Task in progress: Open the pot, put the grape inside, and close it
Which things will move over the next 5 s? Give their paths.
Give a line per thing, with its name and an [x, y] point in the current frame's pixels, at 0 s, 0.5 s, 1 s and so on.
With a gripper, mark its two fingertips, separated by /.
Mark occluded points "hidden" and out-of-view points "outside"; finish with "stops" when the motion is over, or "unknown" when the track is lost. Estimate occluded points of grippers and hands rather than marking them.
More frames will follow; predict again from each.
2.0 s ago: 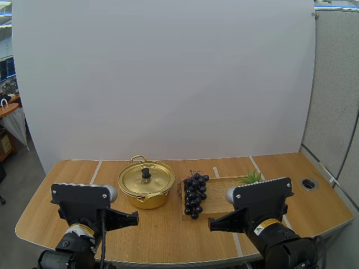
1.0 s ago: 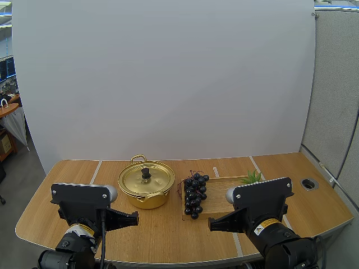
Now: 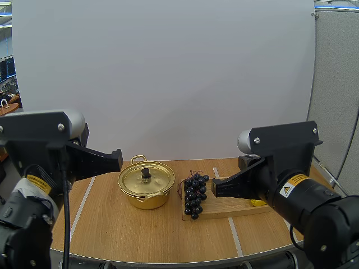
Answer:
gold pot lid with black knob: [146, 178] [146, 178] [146, 178] [146, 178] [146, 178] [146, 178] [146, 178] [146, 178] [146, 177] [145, 169] [137, 76]
robot's left gripper: [84, 129]/[84, 129] [94, 137]/[94, 137] [108, 156]/[109, 156] [98, 162]/[128, 170] [124, 154]/[146, 167] [132, 156]/[150, 166] [142, 162]/[158, 172] [142, 169]/[158, 178] [146, 172]/[152, 175] [146, 164]/[152, 168] [136, 78]/[144, 83]
robot's right gripper: [242, 162]/[242, 162] [240, 165]/[240, 165] [234, 169]/[234, 169] [218, 169]/[249, 168] stops

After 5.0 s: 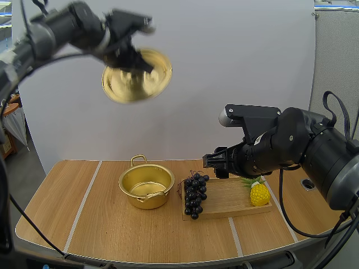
gold pot lid with black knob: [137, 76] [113, 0] [106, 0] stops
bunch of dark grapes: [195, 194] [195, 194] [195, 194] [195, 194] [195, 194] [195, 194] [195, 195] [195, 196] [196, 195] [186, 179] [159, 166]
robot's left gripper: [136, 78]/[144, 83] outside outside stops
robot's right gripper: [216, 168]/[247, 168] [210, 162]/[240, 164] [203, 156]/[232, 158] [185, 170]/[211, 170] [186, 177]/[211, 177] [187, 184]/[210, 184] [187, 189]/[209, 188] [187, 193]/[209, 192] [190, 191]/[204, 190] [177, 165]/[190, 163] [150, 150]/[163, 147]

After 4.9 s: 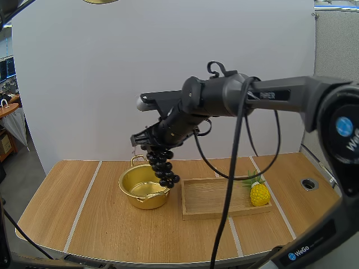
bunch of dark grapes: [160, 164] [155, 175] [152, 182] stops
robot's right gripper: [156, 152]/[169, 149] [144, 165]/[156, 163] [144, 185]/[156, 182] [141, 186]/[158, 182] [137, 175]/[158, 170] [135, 158]/[159, 153] [143, 163]/[169, 157] [165, 167]/[172, 165] [169, 163]/[169, 163] [164, 173]/[164, 173] [162, 180]/[162, 180]

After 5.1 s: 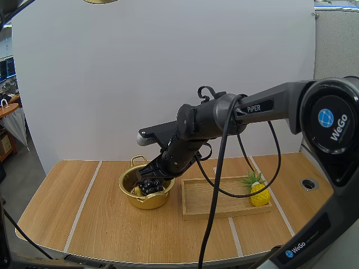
gold pot lid with black knob: [105, 0] [105, 0] [105, 0] [105, 0] [105, 0] [105, 0] [105, 0] [114, 17] [132, 79] [140, 135] [143, 163]
robot's left gripper: outside outside outside outside outside outside outside outside/[116, 1] [132, 66]/[139, 71] [141, 130]/[147, 134] [145, 156]/[150, 160]
robot's right gripper: [162, 180]/[162, 180] [157, 184]/[157, 184] [155, 188]/[155, 188] [153, 187]/[153, 187] [152, 158]/[153, 158] [184, 151]/[184, 151] [214, 155]/[214, 155] [229, 188]/[229, 188] [230, 194]/[230, 194] stops

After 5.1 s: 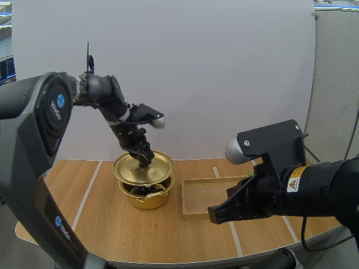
gold pot lid with black knob: [143, 168] [145, 173] [146, 177] stops
robot's left gripper: [145, 159]/[149, 164] [147, 161]/[151, 166] [148, 172]/[153, 176] [145, 165]/[156, 177] [136, 117]/[152, 135] [116, 87]/[144, 112] [100, 84]/[138, 112] [114, 153]/[126, 162] [120, 152]/[120, 152] [104, 153]/[104, 153] [105, 170]/[105, 170]
robot's right gripper: [231, 194]/[231, 194] [231, 194]/[231, 194] [232, 193]/[232, 193] [232, 193]/[232, 193] [232, 193]/[232, 193] [232, 193]/[232, 193] [228, 194]/[228, 194] [234, 190]/[235, 190] [239, 161]/[239, 161] [238, 168]/[238, 168] [235, 190]/[235, 190]

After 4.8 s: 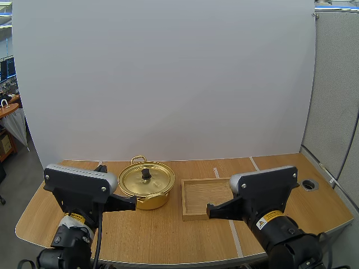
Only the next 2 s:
robot's left gripper: [105, 168]/[105, 168] [113, 185]/[113, 185] [108, 194]/[108, 194] [108, 197]/[108, 197] [108, 197]/[108, 197]
robot's right gripper: [235, 185]/[235, 185] [237, 193]/[237, 193] [238, 204]/[238, 204] stops

